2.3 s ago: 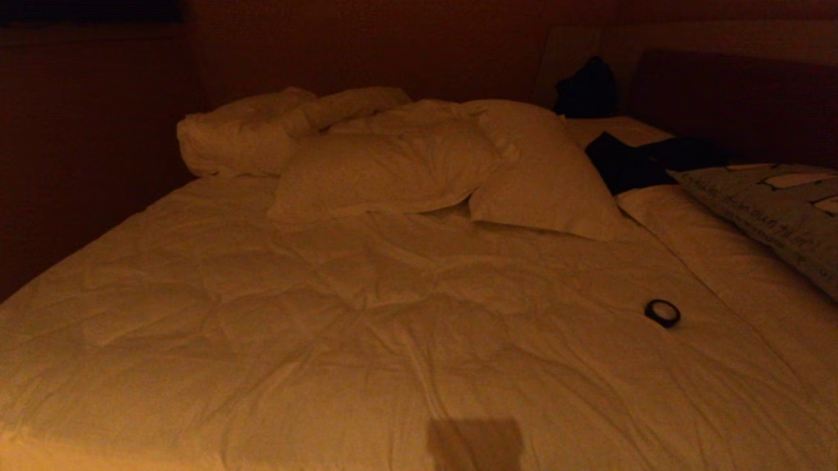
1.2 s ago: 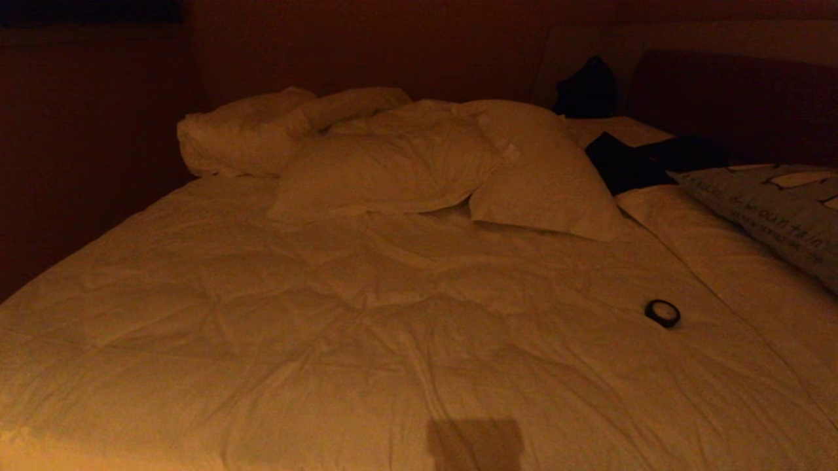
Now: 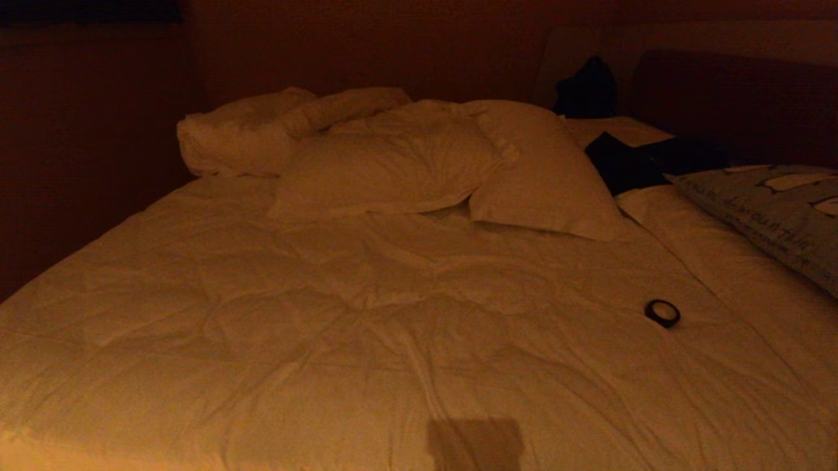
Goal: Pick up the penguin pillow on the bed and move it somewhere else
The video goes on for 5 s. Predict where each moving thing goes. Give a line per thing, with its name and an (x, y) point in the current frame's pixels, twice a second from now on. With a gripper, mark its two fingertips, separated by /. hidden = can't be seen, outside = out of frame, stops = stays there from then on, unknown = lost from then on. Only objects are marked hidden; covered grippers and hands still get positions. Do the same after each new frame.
robot's right gripper: outside outside outside outside (826, 246)/(826, 246) outside outside outside outside outside outside

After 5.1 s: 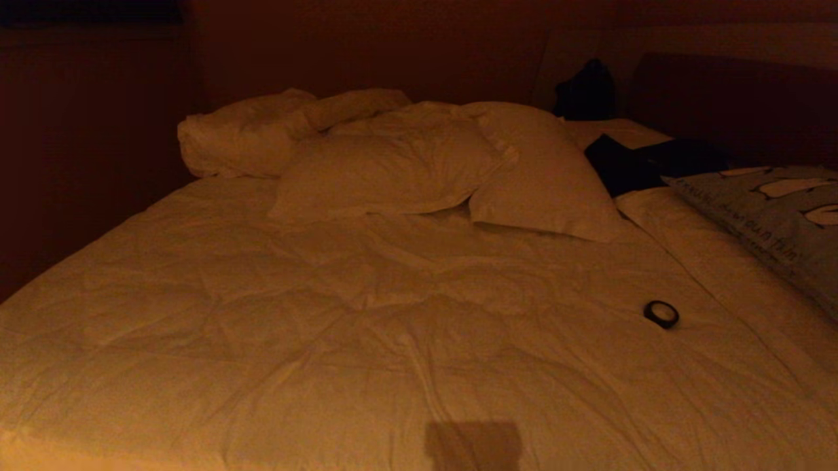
robot's right gripper: outside outside outside outside outside outside outside outside (813, 326)/(813, 326) (772, 237)/(773, 237) (810, 210)/(811, 210)

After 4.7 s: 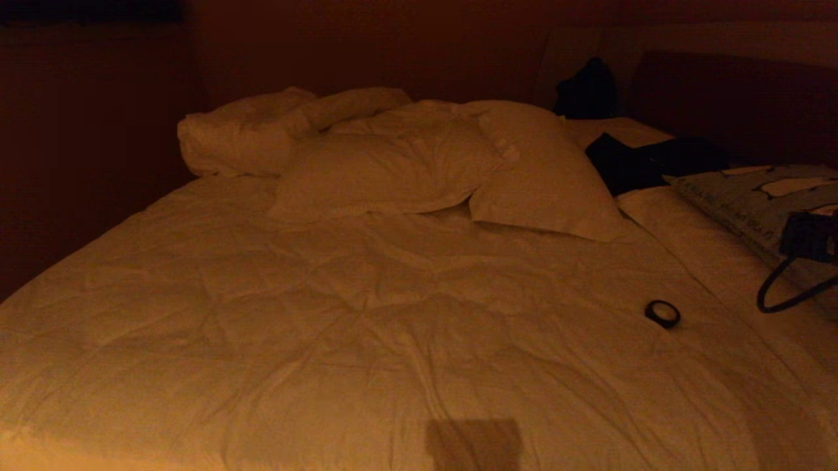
robot's right gripper: (776, 225)/(776, 225) (837, 207)/(837, 207) outside outside outside outside outside outside outside outside outside

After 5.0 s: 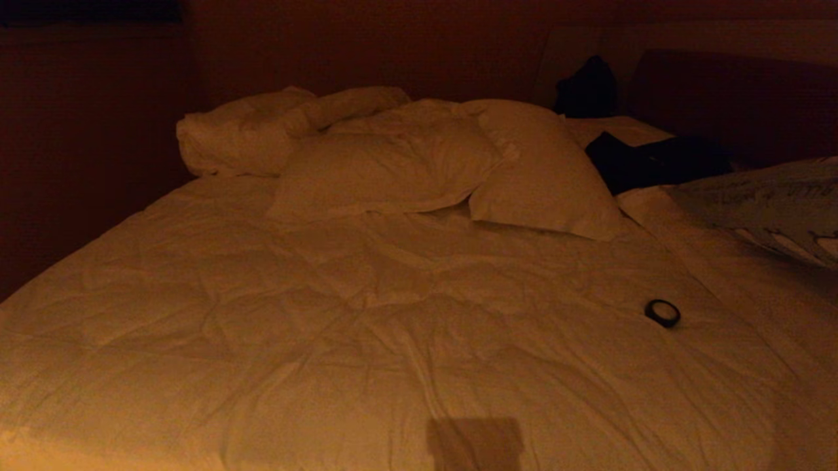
blue-gray penguin pillow: (811, 212) (777, 216) (744, 221) (734, 215) stops

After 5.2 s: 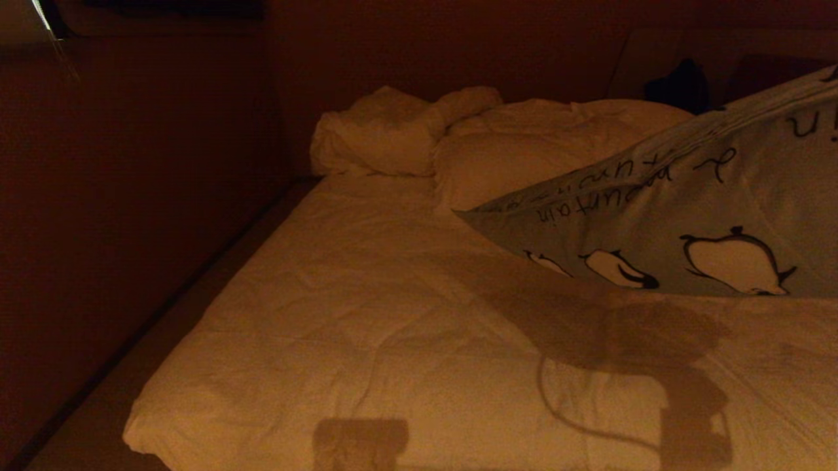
blue-gray penguin pillow: (731, 212) (731, 213) (730, 213) (730, 215) (720, 209) (651, 156) (541, 186) (512, 234) (495, 283) (484, 323) (479, 326)
robot's right gripper: outside outside outside outside outside outside (550, 90)/(551, 91) (540, 139)/(541, 139) (529, 246)/(530, 246) (530, 338)/(531, 338) (518, 332)/(532, 329)

